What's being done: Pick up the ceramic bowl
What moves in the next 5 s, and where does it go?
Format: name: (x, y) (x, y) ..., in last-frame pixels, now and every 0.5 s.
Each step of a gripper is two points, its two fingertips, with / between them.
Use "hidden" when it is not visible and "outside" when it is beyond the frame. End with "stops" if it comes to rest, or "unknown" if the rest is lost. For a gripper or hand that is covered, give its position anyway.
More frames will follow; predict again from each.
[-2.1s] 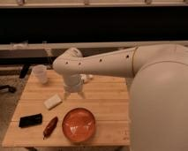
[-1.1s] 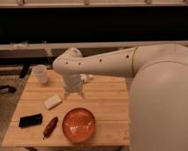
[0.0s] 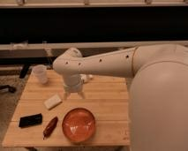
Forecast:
robot's right gripper: (65, 98)/(84, 96) (65, 98)/(84, 96) (65, 98)/(84, 96) (65, 98)/(84, 96) (65, 98)/(84, 96) (66, 98)/(84, 96) (67, 100)/(86, 98) (70, 103)/(88, 101) (75, 107)/(93, 106) (76, 110)/(93, 109) (75, 111)/(93, 111)

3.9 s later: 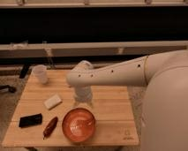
robot's right gripper: (74, 106)/(92, 105) (74, 109)/(92, 108) (77, 111)/(94, 111) (77, 112)/(94, 112) (75, 113)/(93, 112) (75, 113)/(92, 112) (73, 113)/(91, 112) (73, 112)/(90, 111) (73, 112)/(90, 111) (78, 115)/(95, 113) (81, 120)/(98, 118)

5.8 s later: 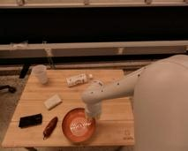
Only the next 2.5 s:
red-orange ceramic bowl: (79, 125) (77, 122) (79, 119) (79, 115) (78, 114) (78, 113)
robot's right gripper: (87, 120)/(96, 119) (91, 117)/(93, 117) (92, 112)/(93, 112) (92, 107)/(94, 107) (93, 105)/(94, 105) (92, 105)/(94, 105)

